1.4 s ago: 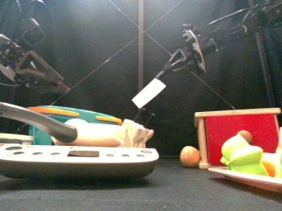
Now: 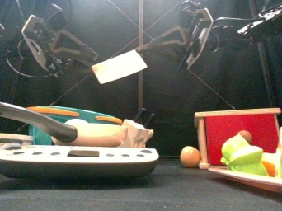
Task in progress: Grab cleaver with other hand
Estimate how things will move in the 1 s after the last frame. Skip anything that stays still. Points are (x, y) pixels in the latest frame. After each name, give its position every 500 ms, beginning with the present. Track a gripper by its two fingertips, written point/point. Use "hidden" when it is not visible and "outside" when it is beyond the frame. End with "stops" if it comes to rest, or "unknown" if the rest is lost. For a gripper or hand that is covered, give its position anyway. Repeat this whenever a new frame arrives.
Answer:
left gripper: (97, 56)/(93, 67) (104, 74)/(97, 81) (106, 76)/(103, 78)

